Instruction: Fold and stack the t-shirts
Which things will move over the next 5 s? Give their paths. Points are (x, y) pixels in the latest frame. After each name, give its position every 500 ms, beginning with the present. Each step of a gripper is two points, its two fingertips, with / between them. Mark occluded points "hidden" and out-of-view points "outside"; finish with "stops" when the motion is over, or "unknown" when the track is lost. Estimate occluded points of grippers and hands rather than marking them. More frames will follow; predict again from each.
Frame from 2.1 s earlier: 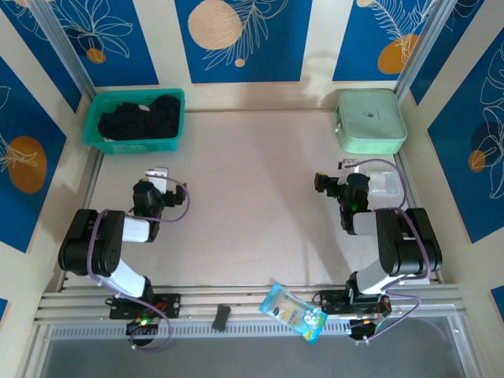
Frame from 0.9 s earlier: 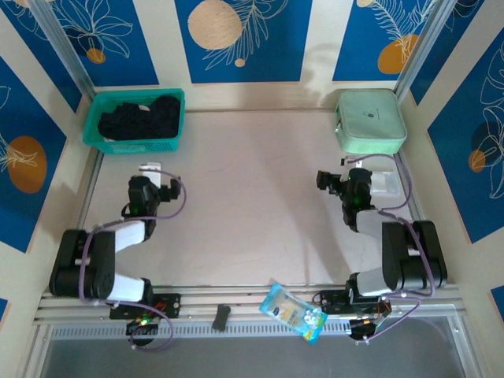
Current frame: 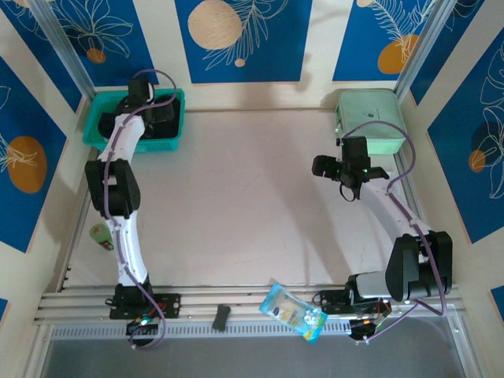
navy t-shirt: (142, 120) (142, 120) (142, 119) (145, 94) (184, 129) (226, 168) (255, 188) (255, 168) (251, 165) (245, 166) (241, 164)
robot's left gripper: (140, 115)/(165, 111) (148, 122)/(166, 119) (154, 118)/(154, 118) (138, 70)/(139, 70) (196, 84)/(196, 84) (248, 161)/(248, 161) (271, 162)/(271, 163) (268, 138)/(268, 139) (263, 137)/(264, 137) (261, 139)/(262, 139) (242, 147)/(242, 147)
robot's right gripper: (320, 165)/(343, 169) (308, 176)/(329, 178) (300, 177)/(318, 179) (305, 172)/(324, 174) (327, 172)/(347, 178) (330, 178)/(350, 185) (311, 203)/(328, 211) (285, 224)/(301, 231) (293, 176)/(310, 172) (290, 173)/(303, 160) (285, 141)/(285, 141)

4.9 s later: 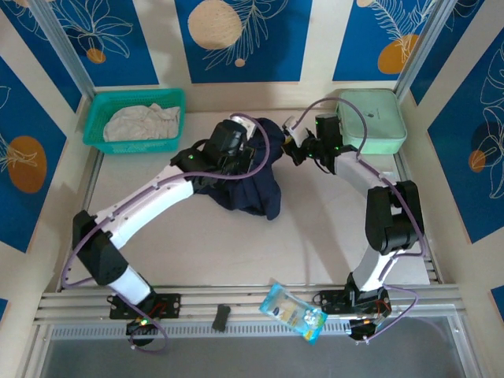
navy t-shirt: (240, 168) (249, 137) (253, 132) (251, 172) (251, 180) (253, 184) (255, 187) (256, 190) (257, 191) (257, 191) (242, 196)
robot's left gripper: (245, 146)/(246, 147) (245, 98)/(245, 98) (251, 100)/(252, 100) (249, 172)/(254, 174) (228, 153)/(240, 156) (233, 106)/(257, 119) (197, 126)/(222, 132) (210, 179)/(230, 178) (219, 175)/(232, 173) (223, 169)/(223, 169) (167, 174)/(168, 174)
robot's right gripper: (284, 145)/(285, 145) (303, 76)/(304, 76) (318, 104)/(318, 104) (297, 195)/(297, 195) (292, 207)/(292, 207) (299, 204)/(299, 204) (294, 214)/(294, 214) (284, 228)/(285, 227) (285, 228)/(285, 228) (289, 225)/(289, 225) (282, 228)/(282, 228)

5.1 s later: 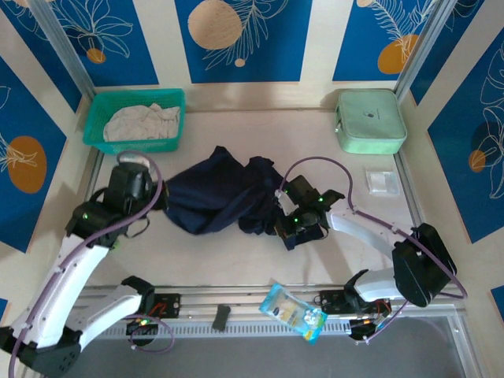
navy t-shirt: (239, 197) (240, 199) (241, 202) (243, 205) (257, 202) (270, 207) (274, 212) (274, 212) (276, 210) (285, 200) (290, 193)
robot's left gripper: (162, 188)/(162, 188) (154, 223)/(155, 223) (154, 222)/(154, 222) (152, 219)/(153, 219) (145, 212)/(146, 211) (146, 214)/(146, 214) (152, 218)/(153, 217) (153, 218)/(153, 217) (154, 218)/(155, 217) (160, 208)/(160, 208) (167, 162)/(167, 162)
robot's right gripper: (280, 231)/(281, 231) (280, 206)/(295, 204) (267, 171)/(280, 168) (276, 176)/(277, 176) (322, 175)/(323, 175) (358, 192)/(362, 192) (280, 154)/(288, 151) (237, 168)/(246, 162) (250, 158)/(250, 158) (283, 135)/(283, 135) (297, 112)/(297, 112)

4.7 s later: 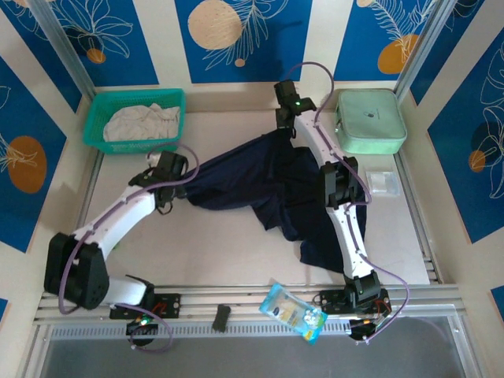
navy t-shirt: (291, 193) (288, 193) (285, 193) (282, 193) (282, 193) (282, 193) (281, 194) (280, 196) (276, 198) (271, 202) (270, 202)
robot's left gripper: (166, 187)/(166, 187) (161, 165)/(161, 165) (164, 159)/(170, 158) (191, 141)/(216, 143) (265, 178)/(285, 184) (269, 186)/(282, 190) (267, 181)/(268, 181) (201, 198)/(202, 198) (182, 229)/(183, 229) (178, 241)/(179, 241) (187, 241)/(188, 241)
robot's right gripper: (294, 119)/(294, 119) (285, 115)/(294, 114) (312, 161)/(321, 161) (305, 184)/(313, 185) (325, 188)/(332, 190) (331, 188)/(337, 191) (329, 187)/(333, 189) (310, 189)/(314, 191) (313, 175)/(316, 177) (322, 174)/(324, 175) (269, 165)/(271, 165)

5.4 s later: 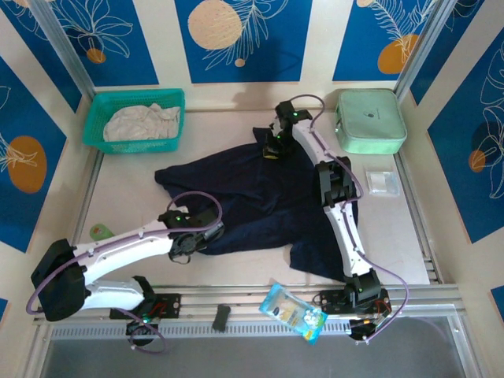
navy t-shirt: (271, 202) (280, 192) (268, 197) (260, 200) stops
robot's left gripper: (184, 242)/(185, 242) (174, 230)/(174, 230) (164, 246)/(165, 245) (160, 216)/(183, 207) (204, 171)/(210, 170) (201, 173)/(203, 173) stops
robot's right gripper: (268, 157)/(270, 157) (309, 146)/(310, 147) (288, 151)/(289, 152) (290, 147)/(296, 150) (324, 158)/(330, 161) (315, 143)/(326, 143) (322, 151)/(322, 151) (334, 152)/(334, 152) (315, 182)/(316, 182) (325, 151)/(325, 151) (317, 161)/(317, 161)

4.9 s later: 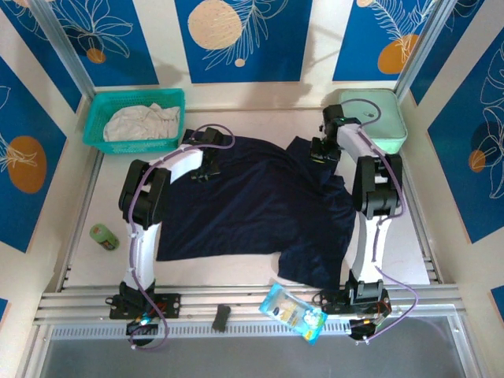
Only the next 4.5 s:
robot's left gripper: (202, 173)/(202, 173) (200, 176)/(201, 176) (200, 175)/(201, 175) (200, 174)/(201, 174) (202, 172)/(202, 172) (202, 172)/(202, 172) (200, 173)/(201, 173) (199, 175)/(200, 175) (191, 156)/(201, 156) (181, 195)/(190, 195)
robot's right gripper: (318, 160)/(318, 160) (316, 153)/(316, 153) (315, 135)/(316, 135) (311, 124)/(312, 124) (319, 150)/(319, 150) (316, 155)/(316, 155) (314, 139)/(314, 139) (318, 128)/(318, 128) (338, 129)/(341, 130) (350, 200)/(350, 200)

